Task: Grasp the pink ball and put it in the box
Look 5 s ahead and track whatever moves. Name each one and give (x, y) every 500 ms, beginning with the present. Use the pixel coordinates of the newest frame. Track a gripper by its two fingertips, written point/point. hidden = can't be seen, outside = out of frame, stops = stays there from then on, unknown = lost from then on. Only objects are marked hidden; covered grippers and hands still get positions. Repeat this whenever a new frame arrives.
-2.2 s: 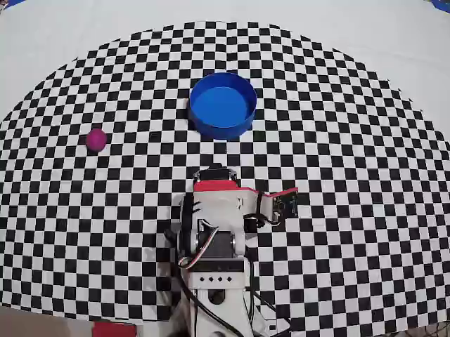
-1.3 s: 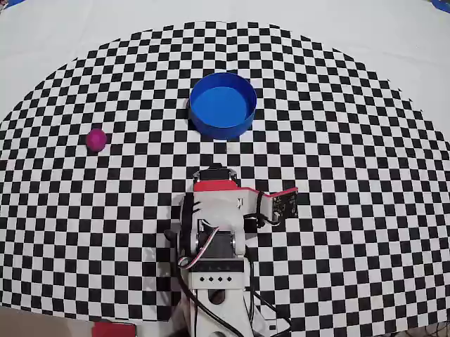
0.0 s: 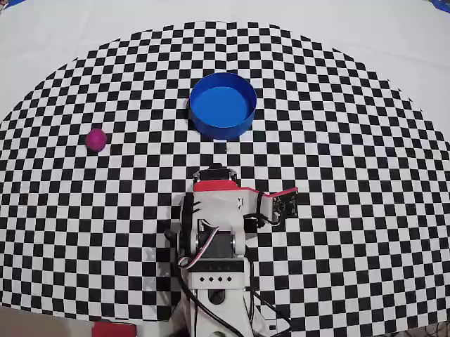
gripper: (224, 148)/(224, 148) (224, 148)/(224, 148) (224, 148)/(224, 148) (224, 148)/(224, 148) (224, 142)/(224, 142) (222, 100)/(222, 100) (221, 83)/(221, 83) (226, 82)/(226, 82) (225, 79)/(225, 79) (225, 78)/(225, 78) (225, 77)/(182, 80)

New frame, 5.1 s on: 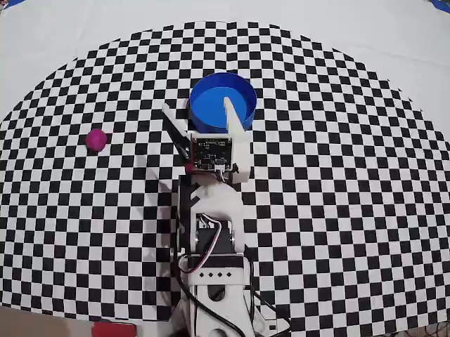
gripper: (225, 78)/(181, 81) (207, 81)/(165, 88) (175, 89)/(134, 101) (143, 99)/(105, 117) (122, 110)/(86, 132) (122, 113)/(87, 134) (116, 118)/(82, 141) (118, 122)/(85, 145) (121, 127)/(88, 149) (121, 128)/(89, 149) (119, 125)/(88, 146)

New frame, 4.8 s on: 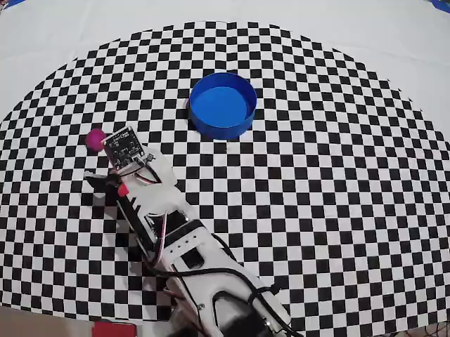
gripper: (119, 126)/(88, 147) (117, 122)/(86, 142) (115, 119)/(85, 139) (113, 115)/(84, 135) (115, 112)/(87, 131) (114, 110)/(86, 128) (110, 112)/(83, 131) (109, 111)/(82, 130) stops

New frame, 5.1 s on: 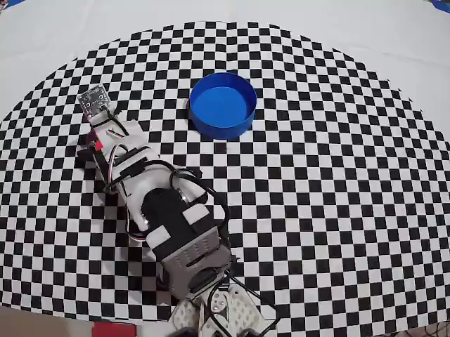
gripper: (108, 110)/(82, 128) (106, 111)/(80, 129) (106, 111)/(80, 129) (104, 111)/(79, 129) (105, 112)/(79, 131) (103, 109)/(77, 127) (102, 107)/(76, 125) (102, 108)/(77, 126) (104, 111)/(78, 129) (104, 110)/(84, 124) (102, 111)/(92, 118)

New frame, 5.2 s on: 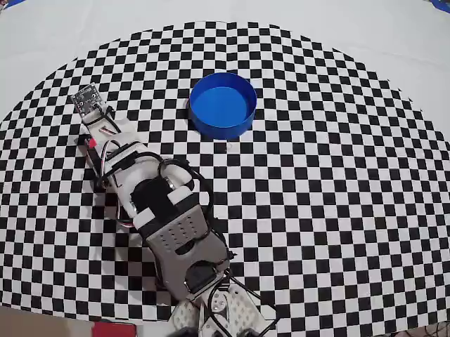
gripper: (102, 111)/(92, 118) (100, 104)/(90, 111) (98, 98)/(87, 106) (97, 96)/(85, 103) (99, 94)/(87, 102) (114, 87)/(101, 94) (136, 70)/(123, 76) (155, 63)/(142, 68) (175, 58)/(161, 62) (190, 55)/(176, 58) (204, 54)/(190, 56)

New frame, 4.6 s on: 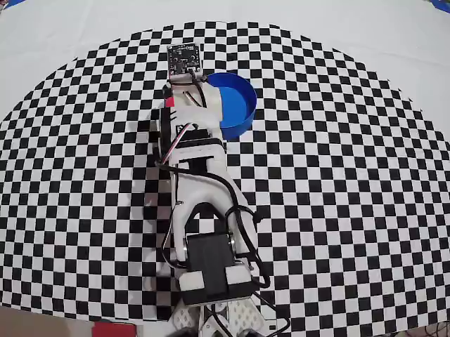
gripper: (194, 55)/(180, 58) (206, 54)/(191, 56) (215, 53)/(200, 54) (227, 52)/(213, 53) (235, 52)/(220, 53) (240, 54)/(225, 54) (241, 61)/(227, 61) stops

